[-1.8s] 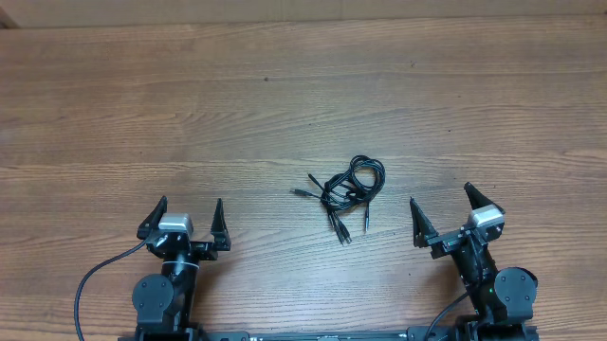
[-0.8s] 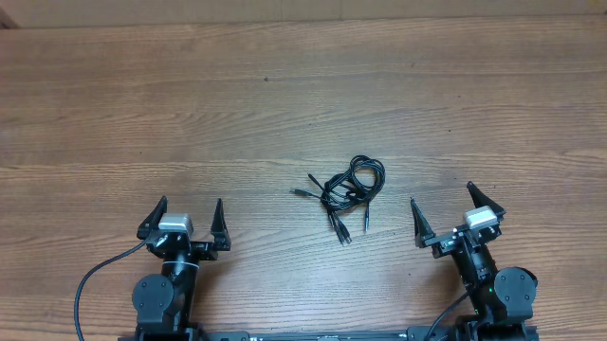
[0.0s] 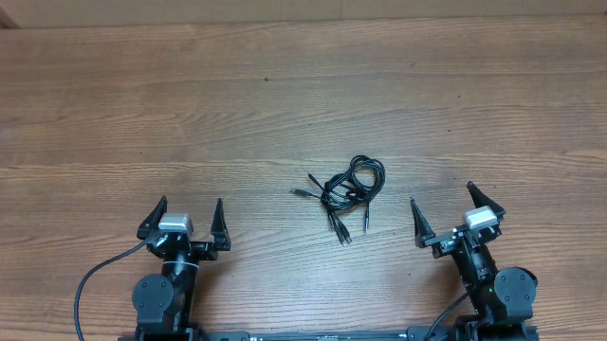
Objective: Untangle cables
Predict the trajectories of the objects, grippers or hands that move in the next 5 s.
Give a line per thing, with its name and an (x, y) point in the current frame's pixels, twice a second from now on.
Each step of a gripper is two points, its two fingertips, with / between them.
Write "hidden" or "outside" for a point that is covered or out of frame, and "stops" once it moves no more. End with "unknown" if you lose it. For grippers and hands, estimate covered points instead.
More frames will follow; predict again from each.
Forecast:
robot's left gripper: (168, 199)/(218, 201) (168, 199)/(218, 201) (168, 199)/(218, 201) (166, 199)/(217, 200) (170, 197)/(220, 200) (178, 198)/(228, 205) (182, 191)/(231, 198) (188, 183)/(233, 187) (192, 183)/(236, 186) (202, 183)/(246, 188) (213, 181)/(256, 190)

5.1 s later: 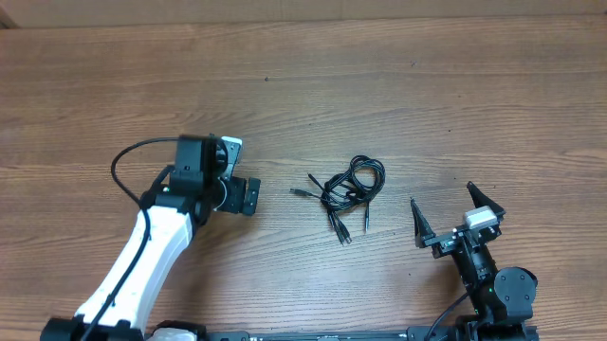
robot's left gripper: (213, 181)/(256, 190) (220, 178)/(261, 187) (225, 174)/(266, 183) (225, 175)/(266, 185) (225, 176)/(266, 185) (226, 177)/(267, 187) (227, 177)/(267, 186) (227, 176)/(267, 185) (227, 178)/(267, 187) (229, 179)/(269, 188) (249, 181)/(287, 195)

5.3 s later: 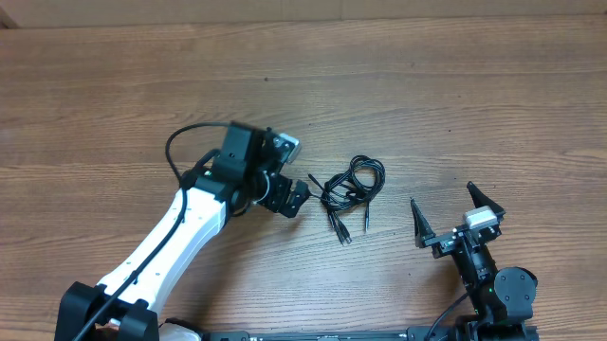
black tangled cable bundle: (349, 191) (349, 191) (349, 191) (349, 191) (349, 191) (346, 192) (340, 194) (339, 179) (336, 162) (332, 156) (328, 151)
robot's left gripper: (271, 176)/(308, 195) (290, 150)/(326, 174) (323, 152)/(357, 177) (332, 160)/(366, 182) (329, 159)/(364, 179) (334, 163)/(360, 176) (347, 168)/(348, 169) (336, 151)/(337, 152) (321, 122)/(321, 121) (294, 130)/(294, 130) (299, 120)/(300, 120)
robot's right gripper: (415, 201)/(466, 184) (415, 201)/(466, 184) (415, 201)/(466, 184) (415, 201)/(466, 184) (415, 201)/(466, 184) (415, 201)/(466, 184) (415, 201)/(466, 184) (415, 201)/(466, 184) (415, 202)/(465, 184) (399, 214)/(429, 196) (396, 219)/(412, 207)

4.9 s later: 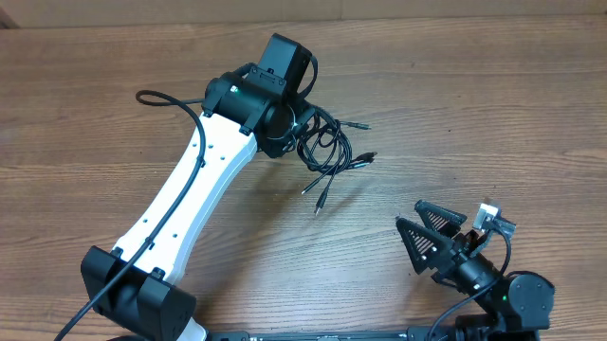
black tangled cable bundle: (328, 152) (326, 149) (320, 149) (322, 137) (327, 121) (327, 119) (323, 132) (319, 144) (326, 153) (343, 160) (359, 167)
robot's left gripper: (295, 127)/(295, 127) (307, 117)/(307, 117) (311, 118)/(311, 118) (313, 116)/(314, 116) (329, 83)/(329, 84) (350, 96)/(350, 97) (359, 105)/(359, 105) (331, 110)/(332, 111) (347, 132)/(347, 132) (359, 141)/(360, 141) (349, 126)/(373, 158)
robot's right gripper: (399, 220)/(416, 204) (383, 198)/(396, 197) (370, 183)/(378, 185) (370, 185)/(378, 182) (369, 189)/(379, 177) (371, 183)/(380, 173) (372, 179)/(382, 170) (374, 170)/(386, 161) (376, 161)/(389, 143) (381, 154)/(381, 154) (382, 154)/(382, 154)

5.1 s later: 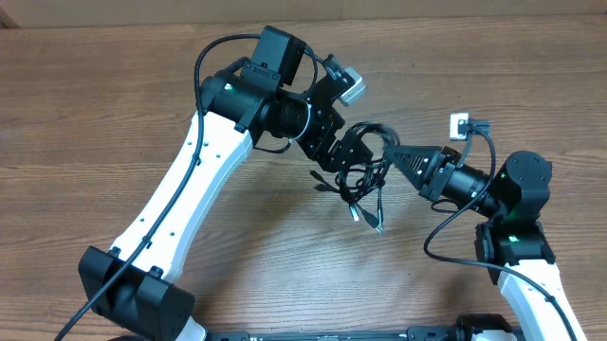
black tangled cable bundle: (363, 169) (387, 154) (397, 140) (395, 140) (382, 132) (370, 124) (374, 120) (393, 122) stops
robot's left gripper: (343, 126)/(371, 156) (339, 142)/(371, 174) (342, 130)/(374, 171) (365, 142)/(370, 149) (377, 148)/(377, 148) (370, 135)/(370, 135) (362, 124)/(362, 124) (372, 122)/(372, 123) (381, 128)/(381, 128) (381, 128)/(381, 128) (384, 120)/(384, 120)
robot's right gripper: (389, 149)/(389, 149) (424, 139)/(424, 139) (426, 131)/(426, 131) (423, 133)/(423, 133) (422, 133)/(422, 133) (430, 114)/(425, 146) (413, 129)/(420, 126) (407, 141)/(412, 135) (407, 142)/(408, 139) (407, 141)/(407, 141) (408, 144)/(408, 144)

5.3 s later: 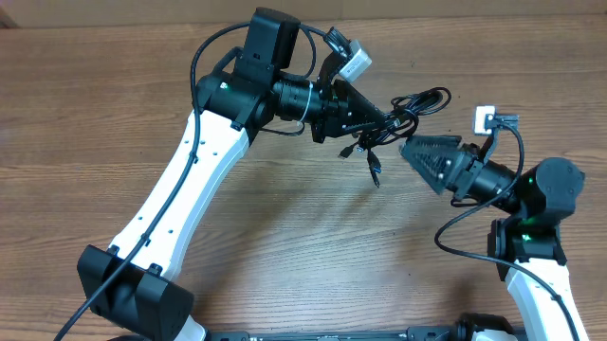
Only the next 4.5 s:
black tangled cable bundle: (398, 123) (398, 127) (404, 135) (410, 141) (404, 141) (403, 144) (402, 150) (397, 152) (386, 149) (376, 147)
robot's left gripper: (383, 119)/(383, 120) (383, 121)/(384, 121) (385, 126)/(385, 126) (405, 143)/(405, 143) (388, 124)/(408, 148) (384, 132)/(417, 162) (400, 153)/(401, 153) (397, 158)/(397, 158) (387, 161)/(387, 161) (373, 152)/(373, 152)
robot's right gripper: (403, 149)/(408, 139) (400, 158)/(411, 133) (403, 145)/(420, 123) (413, 133)/(413, 133) (411, 136)/(411, 136) (409, 140)/(409, 140) (410, 140)/(410, 140) (408, 143)/(408, 143) (402, 147)/(402, 147) (402, 148)/(413, 138)

